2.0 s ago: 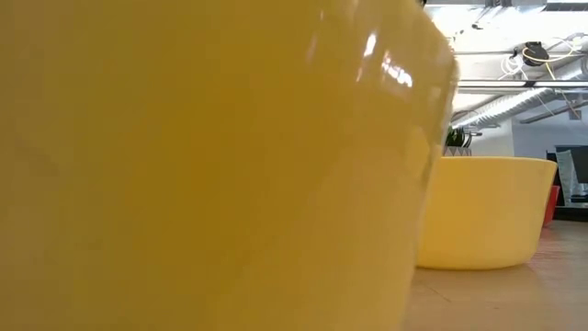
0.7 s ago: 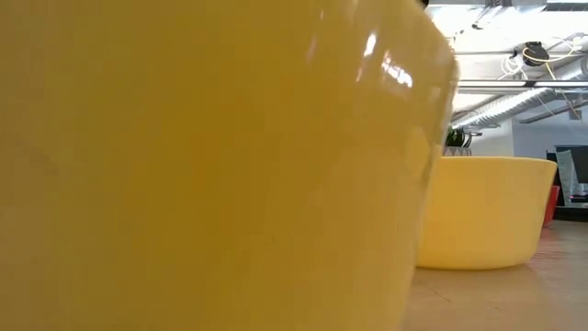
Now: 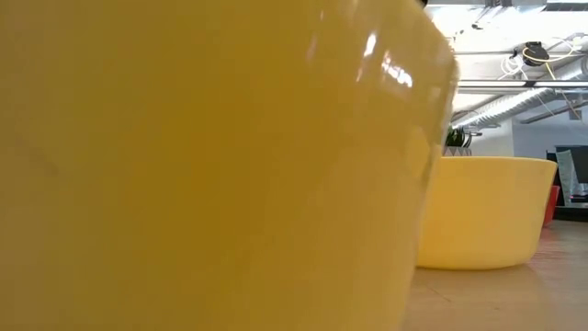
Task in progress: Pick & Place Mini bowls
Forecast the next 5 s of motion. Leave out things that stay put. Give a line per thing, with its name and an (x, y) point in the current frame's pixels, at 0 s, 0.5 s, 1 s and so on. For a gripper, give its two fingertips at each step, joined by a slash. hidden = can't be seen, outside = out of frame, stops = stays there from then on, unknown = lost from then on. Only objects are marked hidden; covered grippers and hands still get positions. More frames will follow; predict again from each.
black robot gripper: outside outside (427, 97)/(400, 87) (422, 127)/(395, 118) (420, 165)/(392, 159) (411, 185)/(383, 180) (400, 182)/(378, 178) (381, 140)/(363, 135) outside outside outside

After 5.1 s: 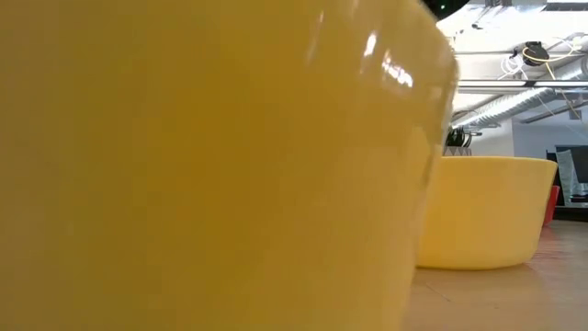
red mini bowl: (516, 206) (516, 206) (516, 206) (516, 206) (516, 206) (516, 206) (516, 206) (516, 206) (516, 206) (516, 206) (508, 183)
black robot gripper: outside outside outside outside outside outside outside outside (428, 132)/(404, 129) (510, 175)/(494, 177) (507, 162)/(486, 159)

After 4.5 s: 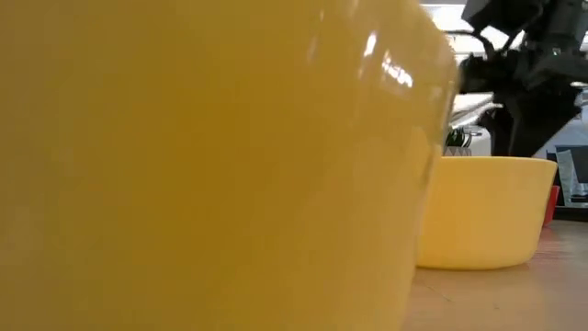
red mini bowl: (516, 206) (508, 183) (499, 161) (491, 138) (454, 63) (432, 18) hidden hidden hidden hidden hidden
black robot gripper: (510, 175)/(494, 177) (507, 162)/(486, 159) (503, 149)/(478, 142) (500, 136)/(470, 125) outside outside outside outside outside outside outside

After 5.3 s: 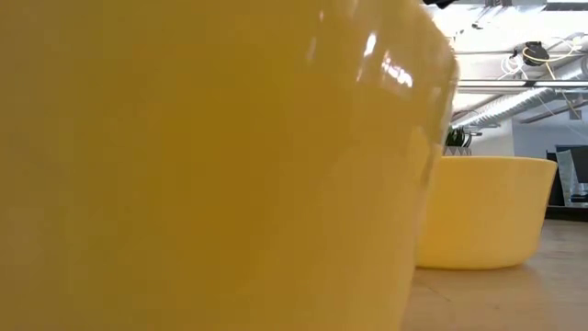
yellow mini bowl: hidden hidden hidden hidden hidden hidden hidden (579, 198) (577, 209) (575, 209) (563, 193)

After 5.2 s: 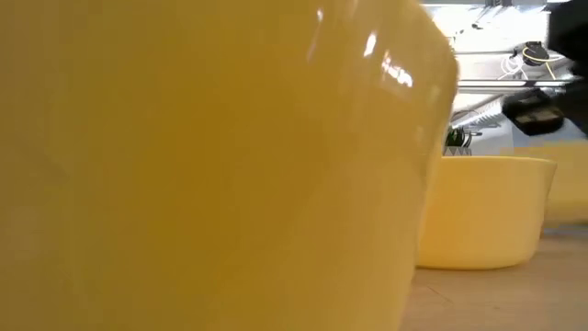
yellow mini bowl: (555, 182) (430, 88) hidden hidden hidden hidden hidden hidden hidden hidden hidden

